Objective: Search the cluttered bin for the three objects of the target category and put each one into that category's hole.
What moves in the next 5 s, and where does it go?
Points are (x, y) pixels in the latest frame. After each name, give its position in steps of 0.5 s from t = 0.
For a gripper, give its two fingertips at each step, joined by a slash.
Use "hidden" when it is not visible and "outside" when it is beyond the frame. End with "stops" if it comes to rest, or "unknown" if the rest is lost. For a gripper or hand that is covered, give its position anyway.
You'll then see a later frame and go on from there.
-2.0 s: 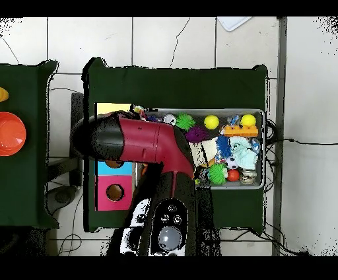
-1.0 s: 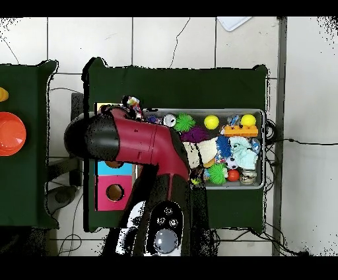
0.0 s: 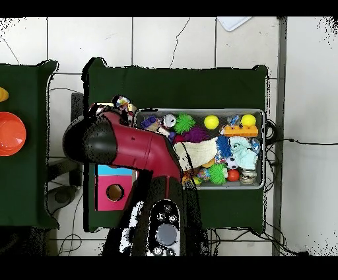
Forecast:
colorful crumpled wrapper: (124, 107) (122, 109) (122, 105) (119, 104) (115, 104) (114, 105) (114, 111) (114, 118) (114, 119) stops
gripper: (120, 107)/(120, 107) (118, 110)/(118, 110) (118, 104)/(118, 104) (117, 105)/(117, 105) (112, 103)/(112, 103) (111, 104)/(111, 104) (111, 110)/(111, 110) (113, 122)/(113, 122) (113, 122)/(113, 122) (110, 122)/(114, 123) (105, 123)/(116, 126)

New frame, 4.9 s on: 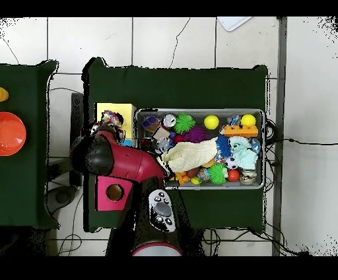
gripper: (105, 123)/(116, 125) (105, 123)/(116, 126) (101, 123)/(113, 126) (92, 132)/(105, 135) (101, 139)/(113, 142) (126, 139)/(138, 142) (147, 142)/(159, 145) (169, 139)/(181, 142) (195, 131)/(206, 134) (213, 136)/(224, 139) (217, 146)/(229, 148)

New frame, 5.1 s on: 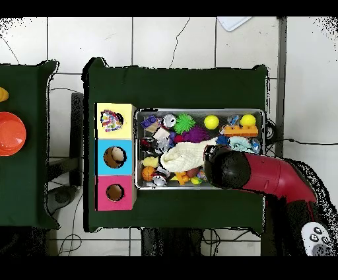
gripper: (217, 149)/(228, 151) (224, 164)/(235, 166) (231, 172)/(242, 173) (231, 173)/(241, 173) (227, 173)/(238, 173) (230, 173)/(240, 173) (236, 168)/(246, 167) (238, 163)/(248, 162) (240, 160)/(250, 159) (241, 156)/(251, 154) (234, 148)/(243, 146)

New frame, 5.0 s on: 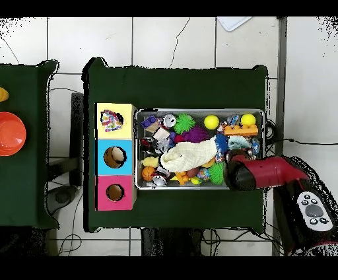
light blue cloth: (240, 150) (240, 150) (241, 150) (239, 150) (227, 147) (207, 143) (191, 139) (181, 138) (167, 136) (163, 137) (171, 142)
blue spiky ball: (222, 143) (222, 143) (222, 143) (220, 142) (215, 136) (216, 136) (219, 137) stops
gripper: (234, 148)/(243, 146) (235, 149)/(235, 149) (237, 150)/(237, 150) (233, 148)/(233, 148) (216, 142)/(216, 142) (193, 137)/(193, 137) (181, 138)/(181, 138) (173, 139)/(173, 139) (161, 139)/(161, 139) (160, 139)/(160, 139) (169, 141)/(179, 140)

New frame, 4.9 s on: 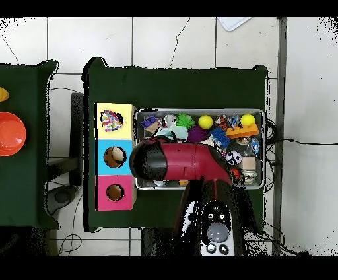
light blue cloth: (170, 141) (175, 143) stops
gripper: (170, 140)/(171, 140) (175, 142)/(187, 142) (180, 143)/(192, 144) (193, 146)/(205, 147) (211, 154)/(222, 155) (215, 158)/(226, 159) (213, 156)/(224, 158) (212, 155)/(223, 156) (214, 158)/(224, 158) (217, 162)/(228, 162) (216, 161)/(226, 161)

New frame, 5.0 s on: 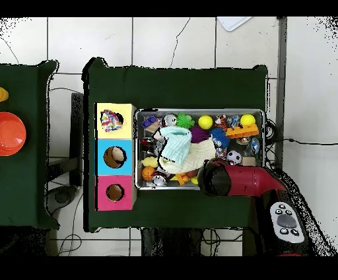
gripper: (216, 161)/(226, 161) (214, 158)/(224, 158) (213, 159)/(223, 158) (215, 159)/(225, 158) (217, 157)/(227, 156) (219, 152)/(229, 151) (218, 149)/(228, 148) (220, 148)/(226, 148) (224, 147)/(224, 147) (226, 148)/(226, 148) (229, 150)/(229, 150)

